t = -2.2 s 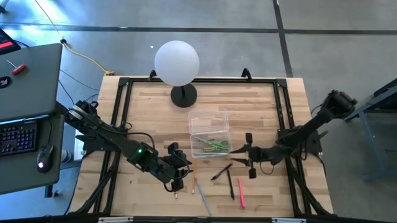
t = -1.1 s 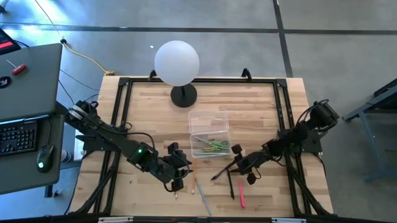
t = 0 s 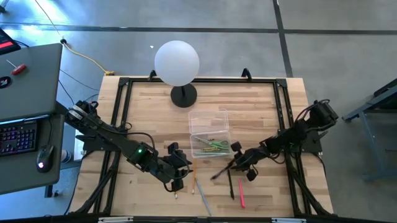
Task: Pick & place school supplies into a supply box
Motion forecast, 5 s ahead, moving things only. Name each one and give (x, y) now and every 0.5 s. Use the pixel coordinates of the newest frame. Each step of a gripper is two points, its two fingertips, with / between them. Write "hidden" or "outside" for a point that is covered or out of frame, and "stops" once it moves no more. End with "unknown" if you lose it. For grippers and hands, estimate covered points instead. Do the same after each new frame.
black pen with gray grip: (221, 171) (220, 173) (218, 174) (220, 171) (221, 147) (214, 147) (211, 145) stops
robot's left gripper: (192, 164)/(193, 171) (192, 164)/(193, 171) (192, 164)/(193, 171) (192, 164)/(193, 171) (192, 164)/(193, 171) (192, 164)/(193, 171) (192, 164)/(193, 171) (192, 164)/(193, 171) (199, 148)/(201, 156) (198, 141)/(202, 147) (197, 131)/(202, 136)
robot's right gripper: (230, 169)/(228, 166) (229, 170)/(229, 170) (227, 172)/(227, 172) (229, 172)/(229, 172) (232, 148)/(232, 147) (224, 146)/(224, 146) (220, 145)/(220, 143) (220, 150)/(219, 145) (224, 152)/(223, 147) (228, 156)/(227, 151) (228, 156)/(227, 151)

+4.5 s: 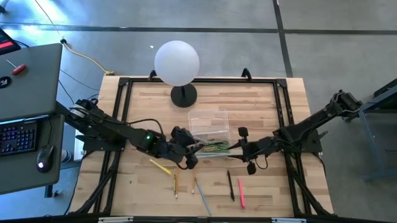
robot's left gripper: (198, 141)/(202, 147) (197, 131)/(202, 136) (198, 139)/(201, 145) (188, 158)/(188, 164) (170, 158)/(168, 165) (161, 155)/(160, 162) (160, 157)/(159, 164) (163, 164)/(160, 171) (166, 167)/(164, 173) stops

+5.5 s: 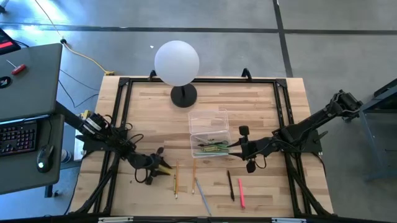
yellow highlighter: (161, 167) (161, 167) (162, 168) (163, 169) (163, 170) (163, 169) (163, 169) (164, 163) (170, 159) (182, 157) (196, 153)
robot's left gripper: (172, 169)/(170, 176) (173, 169)/(171, 176) (173, 169)/(171, 176) (175, 171)/(173, 178) (173, 169)/(171, 176) (173, 169)/(171, 175) (173, 168)/(172, 174) (172, 167)/(172, 170) (177, 154)/(178, 157) (197, 147)/(198, 150) (222, 135)/(223, 138)

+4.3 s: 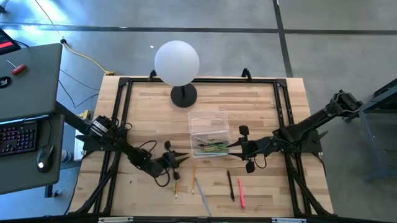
yellow highlighter: (176, 159) (190, 155) (204, 150) (215, 147) stops
robot's left gripper: (187, 154)/(188, 157) (218, 139)/(219, 143) (227, 140)/(228, 143) (227, 140)/(228, 144) (228, 140)/(229, 143) (228, 139)/(230, 143) (228, 139)/(229, 143) (227, 135)/(230, 143) (232, 129)/(234, 138) (229, 118)/(230, 127) (230, 127)/(229, 136)
robot's right gripper: (227, 154)/(227, 149) (228, 154)/(227, 149) (233, 153)/(232, 149) (236, 159)/(235, 154) (236, 160)/(235, 154) (236, 160)/(235, 154) (236, 160)/(235, 154) (236, 160)/(235, 154) (238, 164)/(236, 159) (249, 185)/(244, 181) (243, 202)/(238, 200)

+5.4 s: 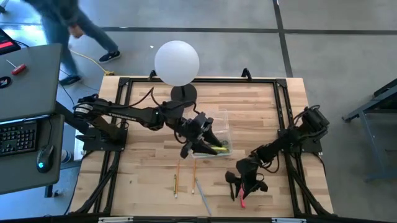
pink highlighter: (241, 193) (241, 193) (241, 193) (241, 193) (241, 194) (240, 194) (239, 195) (237, 195) (247, 199) (251, 199) (251, 199)
robot's right gripper: (242, 200)/(237, 199) (245, 197)/(240, 196) (245, 196)/(239, 195) (242, 195)/(241, 195) (241, 198)/(238, 197) (241, 202)/(238, 201) (240, 201)/(237, 200) (238, 203)/(237, 203) (236, 200)/(235, 199) (232, 195)/(229, 193) (242, 195)/(240, 191)

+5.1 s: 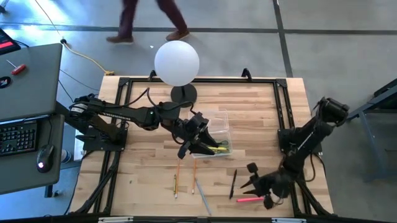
pink highlighter: (251, 199) (251, 199) (252, 198) (251, 197) (248, 194) (239, 178) (227, 162) (214, 146) stops
robot's left gripper: (218, 147)/(214, 154) (219, 146)/(215, 153) (219, 146)/(215, 153) (218, 147)/(214, 154) (209, 148)/(202, 155) (200, 145)/(191, 152) (199, 146)/(190, 153) (199, 146)/(189, 153) (199, 149)/(191, 157) (193, 155)/(192, 165) (169, 165)/(172, 176)
robot's right gripper: (243, 194)/(242, 191) (246, 205)/(245, 201) (242, 201)/(241, 197) (241, 197)/(241, 196) (240, 197)/(240, 195) (237, 184)/(237, 183) (212, 154)/(212, 152) (208, 149)/(208, 146) (208, 150)/(208, 146) (222, 166)/(221, 161) (226, 170)/(225, 165)

